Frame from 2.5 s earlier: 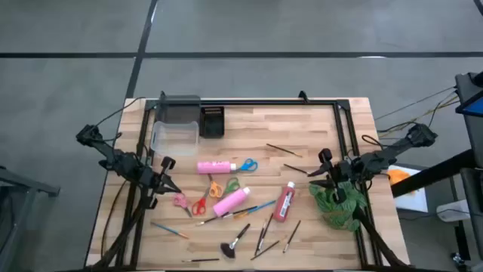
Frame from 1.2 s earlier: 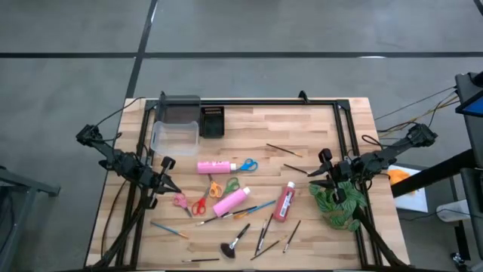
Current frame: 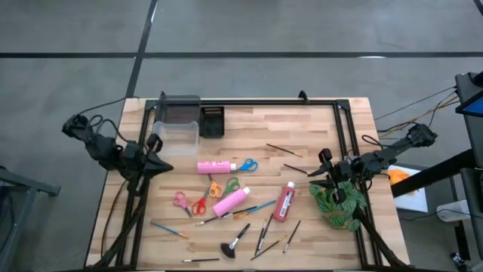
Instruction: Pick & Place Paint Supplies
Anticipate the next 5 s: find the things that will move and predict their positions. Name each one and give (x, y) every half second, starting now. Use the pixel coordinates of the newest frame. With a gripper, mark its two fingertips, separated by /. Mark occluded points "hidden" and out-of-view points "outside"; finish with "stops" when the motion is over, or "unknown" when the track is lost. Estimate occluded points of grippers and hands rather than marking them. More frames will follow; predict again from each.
robot's left gripper: (174, 168)/(174, 168) (202, 172)/(202, 172) (225, 165)/(225, 165) (224, 164)/(224, 164) (224, 162)/(224, 162) (222, 157)/(223, 163) (223, 153)/(227, 168) (225, 159)/(226, 175) (227, 158)/(228, 174) (225, 161)/(226, 176) (225, 163)/(226, 171)

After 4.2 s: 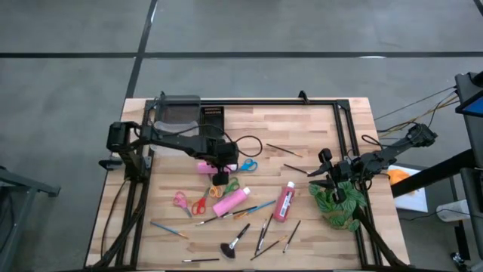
pink paint bottle: (216, 167) (216, 166) (216, 165) (215, 162) (206, 144) (188, 121) (175, 108) (176, 110) (177, 112) stops
robot's left gripper: (226, 160)/(227, 175) (225, 162)/(226, 174) (225, 163)/(226, 171) (226, 158)/(228, 166) (214, 134)/(219, 141) (186, 110)/(194, 112) (178, 99)/(185, 103) (183, 105)/(186, 112) (186, 109)/(187, 117) stops

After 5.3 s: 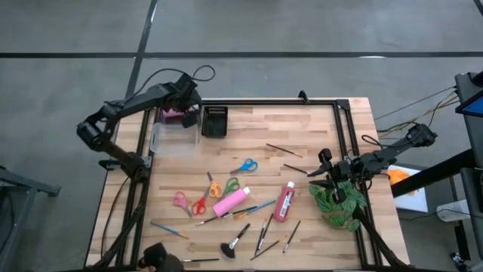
pink paint bottle: (231, 202) (231, 202) (231, 202) (231, 202) (231, 202) (231, 202) (230, 202) (230, 201) (230, 201) (230, 199) (218, 184)
robot's left gripper: (186, 102)/(191, 114) (203, 116)/(209, 129) (225, 153)/(230, 168) (237, 172)/(243, 186) (241, 183)/(246, 197) (241, 190)/(245, 203) (240, 190)/(245, 203) (238, 191)/(243, 204) (239, 193)/(242, 202) (239, 191)/(243, 200) (229, 174)/(232, 183)

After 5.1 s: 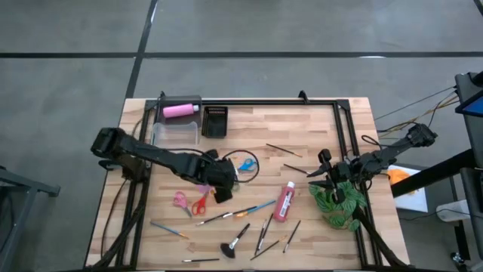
pink paint bottle: (215, 181) hidden (186, 122) (184, 118) (181, 113) (179, 113) (182, 116) stops
robot's left gripper: (225, 169)/(228, 179) (208, 139)/(211, 148) (194, 116)/(197, 125) (192, 111)/(196, 120) (190, 106)/(192, 115) (188, 107)/(190, 116) (190, 110)/(192, 118) (190, 108)/(192, 120) (190, 107)/(192, 120) (190, 101)/(198, 111) (202, 116)/(213, 123)

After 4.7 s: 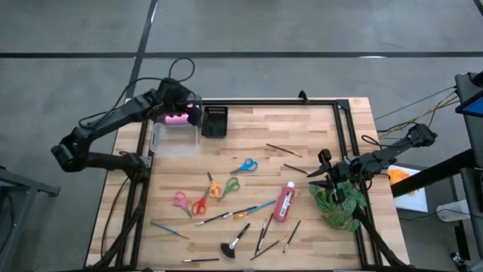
robot's left gripper: (192, 104)/(202, 111) (210, 124)/(221, 132) (215, 131)/(226, 141) stops
robot's right gripper: (308, 182)/(307, 178) (308, 182)/(307, 178) (308, 182)/(307, 178) (308, 182)/(307, 178) (308, 182)/(307, 178) (309, 182)/(307, 177) (310, 179)/(309, 174) (298, 174)/(298, 170) (290, 182)/(289, 178) (291, 194)/(287, 185) (292, 200)/(284, 189)

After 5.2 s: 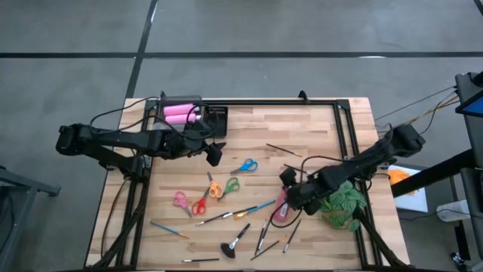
red paint bottle: (285, 202) (281, 201) (281, 200) (278, 198) (264, 185) (243, 159) (233, 155) (234, 157) stops
robot's right gripper: (292, 200)/(284, 189) (291, 200)/(282, 189) (289, 199)/(282, 190) (288, 198)/(283, 190) (272, 185)/(271, 175) (250, 164)/(251, 155) (240, 160)/(241, 152) (239, 160)/(240, 152) (240, 163)/(241, 153) stops

